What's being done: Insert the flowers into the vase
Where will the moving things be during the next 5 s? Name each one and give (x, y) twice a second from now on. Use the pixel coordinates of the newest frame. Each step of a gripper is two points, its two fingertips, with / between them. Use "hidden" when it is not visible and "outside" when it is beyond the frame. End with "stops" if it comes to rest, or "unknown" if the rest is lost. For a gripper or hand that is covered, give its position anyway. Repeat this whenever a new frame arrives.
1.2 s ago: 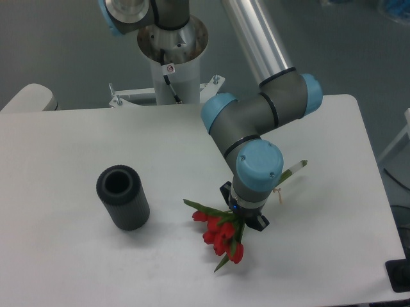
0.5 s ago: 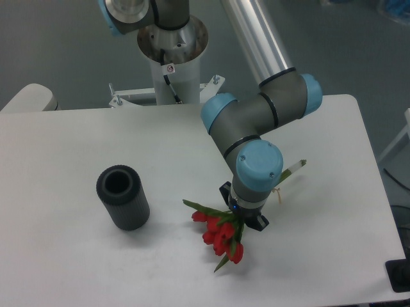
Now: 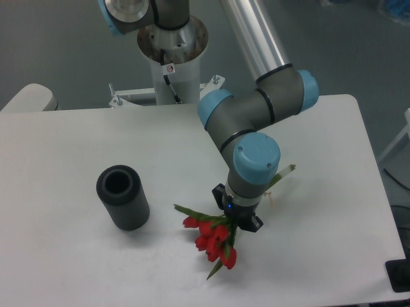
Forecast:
red tulip bouquet: (228, 226) (195, 239) (168, 246) (149, 232) (123, 201) (101, 170) (87, 158) (88, 162) (91, 168) (95, 172) (98, 175)
gripper: (234, 223)/(230, 219) (203, 234)/(198, 230) (178, 238)/(175, 235) (162, 227)/(158, 223) (133, 203)/(128, 197) (107, 171)/(102, 164) (92, 164)/(88, 156) (96, 169)/(91, 161) (100, 175)/(95, 166) (103, 181)/(96, 168) (115, 190)/(101, 165)

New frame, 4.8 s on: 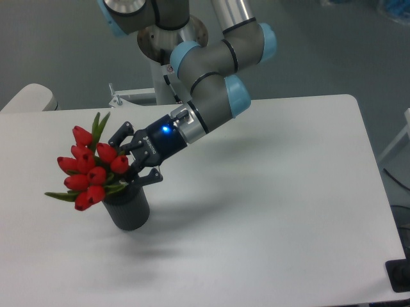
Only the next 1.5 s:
gripper: (108, 186)/(98, 167) (144, 197)/(121, 163) (209, 210)/(181, 181) (264, 218)/(233, 194)

